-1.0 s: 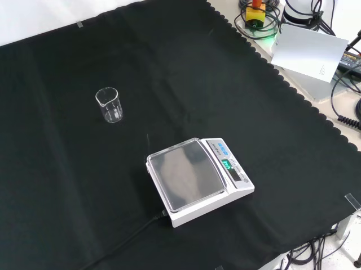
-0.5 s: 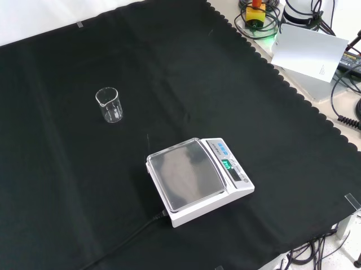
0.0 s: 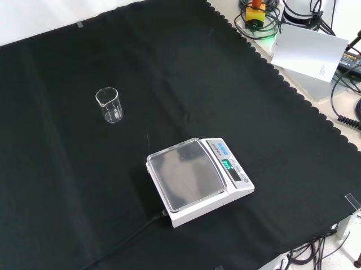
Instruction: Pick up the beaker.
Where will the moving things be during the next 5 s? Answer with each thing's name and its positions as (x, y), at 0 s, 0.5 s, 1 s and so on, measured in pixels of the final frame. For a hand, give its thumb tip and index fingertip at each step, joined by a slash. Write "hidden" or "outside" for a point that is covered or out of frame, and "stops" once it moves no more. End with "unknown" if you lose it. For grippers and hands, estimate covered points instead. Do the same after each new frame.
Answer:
white robot hand: outside outside (159, 28)/(101, 11) (150, 52)/(94, 38) (142, 76)/(88, 65) (132, 93)/(81, 85) (125, 100)/(75, 92) (124, 107)/(77, 100) (127, 111)/(80, 105) (121, 112)/(82, 105) (122, 116)/(90, 111)

